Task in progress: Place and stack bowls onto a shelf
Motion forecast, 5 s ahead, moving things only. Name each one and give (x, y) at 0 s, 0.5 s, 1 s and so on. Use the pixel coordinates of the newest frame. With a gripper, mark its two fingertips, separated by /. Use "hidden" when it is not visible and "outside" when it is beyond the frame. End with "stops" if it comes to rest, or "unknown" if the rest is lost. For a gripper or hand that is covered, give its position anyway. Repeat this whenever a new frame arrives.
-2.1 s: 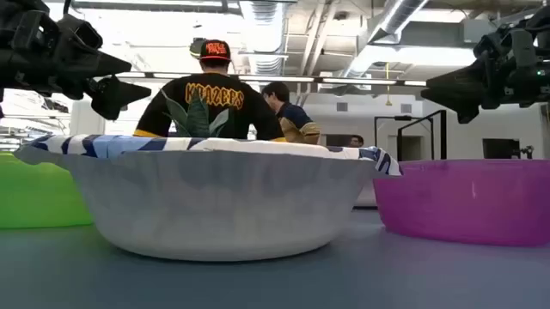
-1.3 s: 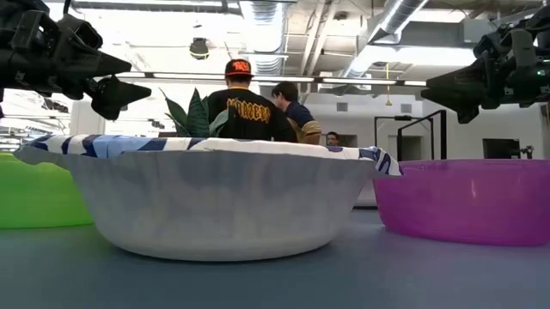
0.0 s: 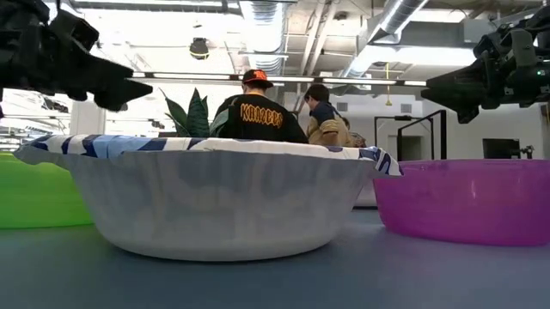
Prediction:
blue-patterned paper bowl: (333, 184) (333, 184) (333, 184) (333, 184) (333, 184) (333, 184) (333, 184) (333, 183) (332, 170) (323, 111) (308, 128)
robot's left gripper: (151, 89)/(133, 72) (150, 111)/(151, 74) (150, 111)/(154, 76) (151, 106)/(154, 70) (143, 19)/outside (165, 15)/outside (165, 22)/outside (160, 30)/(169, 1) (157, 34)/(166, 6) stops
robot's right gripper: (425, 86)/(420, 96) (425, 87)/(420, 96) (425, 86)/(420, 96) (424, 71)/(420, 88) outside/(427, 3) (384, 39)/(378, 49) (393, 127)/(376, 131) (393, 186)/(376, 177) (381, 169)/(381, 169) (328, 91)/(328, 91) (304, 129)/(304, 129)

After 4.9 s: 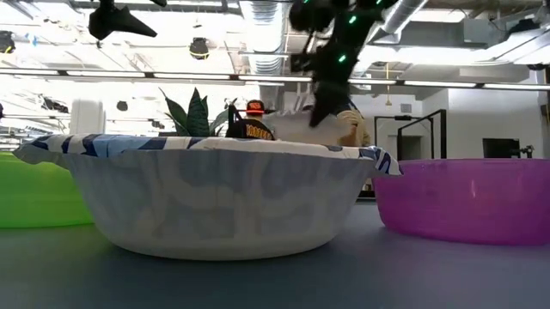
robot's left gripper: (157, 35)/(166, 8) (154, 39)/(164, 13) (154, 39)/(164, 13) (153, 40)/(163, 14) (153, 41)/(163, 15) (152, 41)/(163, 16) (150, 44)/(162, 18) (149, 46)/(162, 20) stops
robot's right gripper: (309, 126)/(309, 126) (289, 155)/(289, 155) (288, 158)/(288, 157) (284, 151)/(284, 146) (246, 83)/(244, 88) (193, 49)/(182, 45) (168, 146)/(154, 134) (157, 158)/(146, 143) (158, 158)/(145, 142) (168, 198)/(154, 181) (171, 194)/(163, 181)

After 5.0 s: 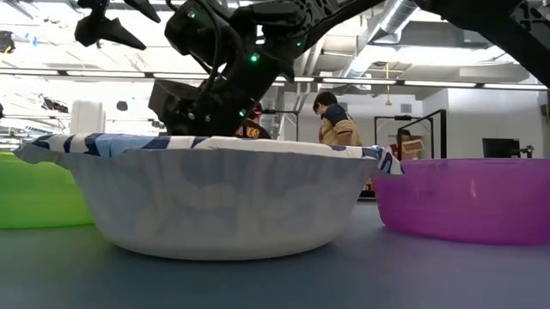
blue-patterned paper bowl: hidden hidden (188, 85) (267, 71) (307, 90) (298, 118) (288, 146) hidden hidden hidden hidden
robot's right gripper: (171, 194)/(163, 181) (174, 170)/(174, 170) (196, 55)/(196, 55) (275, 54)/(275, 54) (310, 79)/(310, 79) (289, 128)/(289, 128) (288, 143)/(287, 141) (289, 137)/(287, 132) (282, 58)/(278, 73) (270, 112)/(261, 133) (253, 181)/(240, 198)

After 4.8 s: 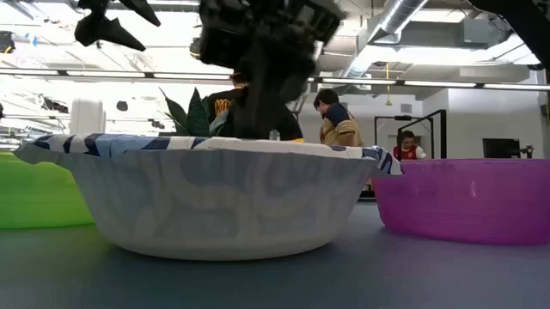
blue-patterned paper bowl: (213, 195) (239, 191) (260, 187) (260, 187) (260, 187) (260, 187) (260, 187) (240, 135) (220, 83) (211, 46) (246, 72)
robot's right gripper: (253, 136)/(241, 159) (265, 183)/(256, 195) (249, 138)/(242, 148) (251, 153)/(239, 166) (246, 152)/(237, 164) (249, 170)/(240, 180) (248, 171)/(242, 177) (250, 174)/(250, 174) (244, 114)/(244, 115) (243, 63)/(243, 63) (274, 73)/(274, 73)

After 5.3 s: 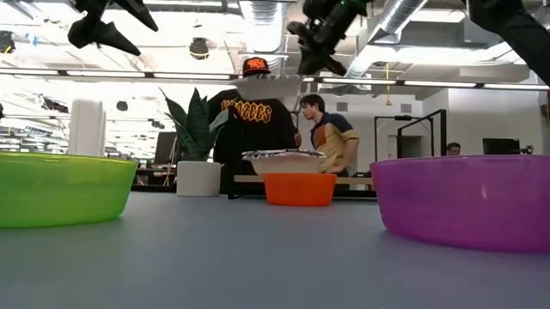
blue-patterned paper bowl: (266, 88) (281, 112) (283, 142) (284, 149) (287, 152) (287, 155) stops
robot's right gripper: (296, 80)/(296, 80) (305, 106)/(305, 106) (307, 129)/(307, 129) (311, 140)/(311, 140) (313, 144)/(313, 144) (311, 143)/(317, 148) (315, 114)/(323, 123) (381, 60)/(386, 71) (459, 29)/(437, 45) (490, 105)/(455, 116) outside/(523, 193)

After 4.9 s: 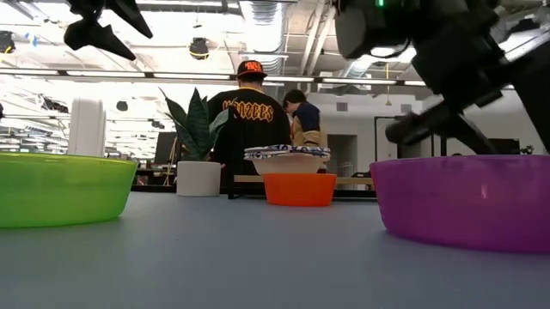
blue-patterned paper bowl: hidden hidden hidden (541, 125) (470, 45) (283, 69) (288, 127) (289, 144) (286, 144) (286, 155) (286, 155)
robot's right gripper: outside/(515, 183) outside outside (509, 131)/(509, 132) (432, 49)/(431, 50) (302, 67)/(303, 67) (315, 127)/(315, 127) (317, 140)/(317, 141) (314, 138)/(316, 140) (313, 136)/(319, 141) (320, 117)/(326, 123)

